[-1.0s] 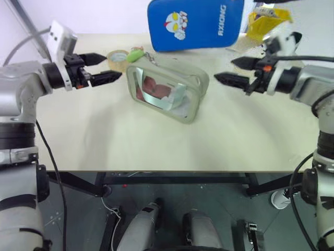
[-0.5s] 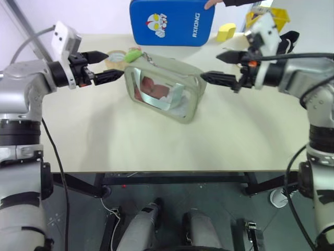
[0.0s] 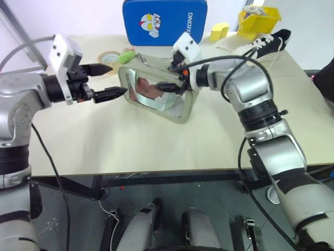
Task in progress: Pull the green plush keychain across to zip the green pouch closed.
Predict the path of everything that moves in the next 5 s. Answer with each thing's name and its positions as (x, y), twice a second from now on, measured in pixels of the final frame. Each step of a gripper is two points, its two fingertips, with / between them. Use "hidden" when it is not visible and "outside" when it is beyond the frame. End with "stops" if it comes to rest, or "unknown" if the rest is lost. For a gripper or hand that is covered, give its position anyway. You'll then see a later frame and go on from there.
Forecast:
green pouch with clear window: (159, 88) (164, 90) (171, 92) (175, 94) (178, 94) (175, 94) stops
green plush keychain: (127, 56) (129, 64) (134, 74) (139, 73) (142, 72) (139, 71) (140, 69) (140, 70) (158, 62) (175, 68) (173, 71)
left gripper: (113, 68)/(127, 89) (104, 68)/(121, 89) (99, 67)/(117, 88) (105, 62)/(123, 82) (114, 60)/(130, 79) (127, 65)/(140, 85) (134, 61)/(146, 82) (138, 64)/(148, 78) (156, 62)/(160, 67) (164, 70)/(168, 81) (144, 75)/(150, 96)
right gripper: (163, 70)/(154, 86) (172, 74)/(166, 86) (181, 78)/(179, 85) (190, 77)/(188, 94) (204, 77)/(200, 92) (202, 84)/(198, 90) (200, 85)/(197, 92) (200, 87)/(196, 94) stops

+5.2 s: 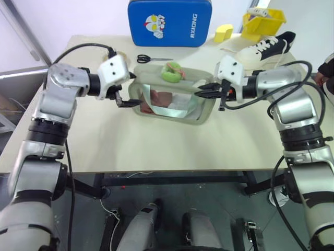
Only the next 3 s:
green plush keychain: (173, 73) (174, 73) (176, 73) (184, 69) (201, 58) hidden hidden
left gripper: (136, 77)/(143, 102) (137, 85)/(141, 91) (138, 87)/(143, 93) stops
right gripper: (198, 87)/(194, 94) (198, 83)/(195, 92) (189, 69)/(185, 88) (182, 58)/(177, 78) (200, 53)/(198, 60) (214, 82)/(214, 87) (211, 99)/(213, 106)

